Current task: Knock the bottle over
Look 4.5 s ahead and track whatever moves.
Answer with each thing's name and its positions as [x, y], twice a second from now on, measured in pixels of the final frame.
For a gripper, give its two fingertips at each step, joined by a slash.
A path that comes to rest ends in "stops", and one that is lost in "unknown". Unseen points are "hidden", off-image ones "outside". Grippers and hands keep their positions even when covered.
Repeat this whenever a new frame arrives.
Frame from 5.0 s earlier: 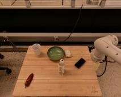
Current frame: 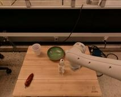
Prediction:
clear plastic bottle: [62, 68] [62, 68] [62, 68] [62, 68] [62, 68] [62, 68] [62, 67] [60, 67] [53, 69] [47, 71]
robot's right gripper: [73, 72]/[72, 70] [70, 71]/[69, 70] [64, 71]/[64, 70] [61, 71]/[60, 70] [61, 71]/[60, 69] [61, 70]/[61, 69] [66, 67]/[65, 67] [64, 64]/[64, 64] [59, 64]/[59, 63] [54, 63]/[53, 62]

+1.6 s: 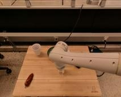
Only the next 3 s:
clear plastic bottle: [62, 68] [62, 68] [62, 68] [61, 67] [59, 67] [52, 69] [45, 71]
robot's right gripper: [60, 71]/[60, 70] [61, 71]/[60, 69] [62, 70]/[62, 69] [66, 66]/[65, 65] [64, 64]/[63, 63] [58, 64]/[57, 63] [53, 63]/[52, 62]

